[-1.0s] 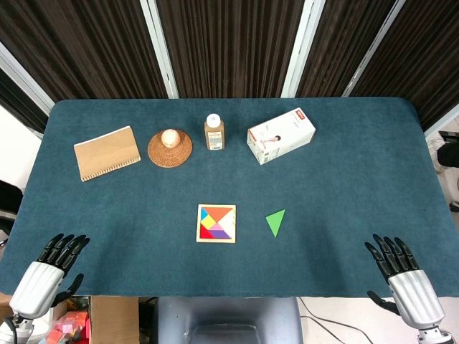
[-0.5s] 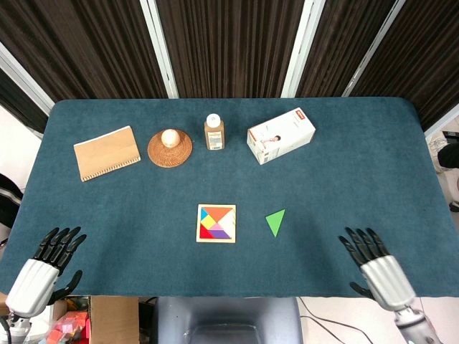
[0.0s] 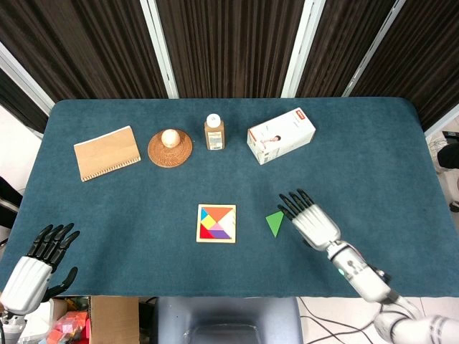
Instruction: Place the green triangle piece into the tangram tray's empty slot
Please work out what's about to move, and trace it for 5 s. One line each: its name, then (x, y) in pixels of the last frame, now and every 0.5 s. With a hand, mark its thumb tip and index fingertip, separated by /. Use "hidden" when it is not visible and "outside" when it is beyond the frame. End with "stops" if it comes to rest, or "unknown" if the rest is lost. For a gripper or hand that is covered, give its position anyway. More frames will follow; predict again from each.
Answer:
green triangle piece: (275, 222) (275, 222) (275, 222) (275, 222) (272, 222) (245, 220) hidden hidden hidden hidden hidden
right robot hand: (298, 235)/(278, 206) (275, 219)/(268, 205) (271, 218)/(264, 208) (271, 218)/(264, 208) (269, 217)/(261, 207) (242, 215)/(234, 205) (229, 217)/(222, 206) (226, 218)/(219, 208) (223, 220)/(217, 211) stops

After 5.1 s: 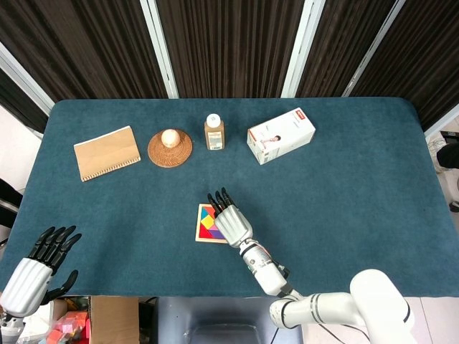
right robot hand: (222, 222)/(215, 213) (222, 222)/(214, 212) (227, 221)/(220, 209) (224, 233)/(215, 224) (227, 238)/(217, 228) (228, 238)/(219, 228) (231, 236)/(221, 224) (233, 227)/(221, 211) (231, 225)/(222, 210) (233, 227)/(224, 215) (258, 235)/(245, 212)

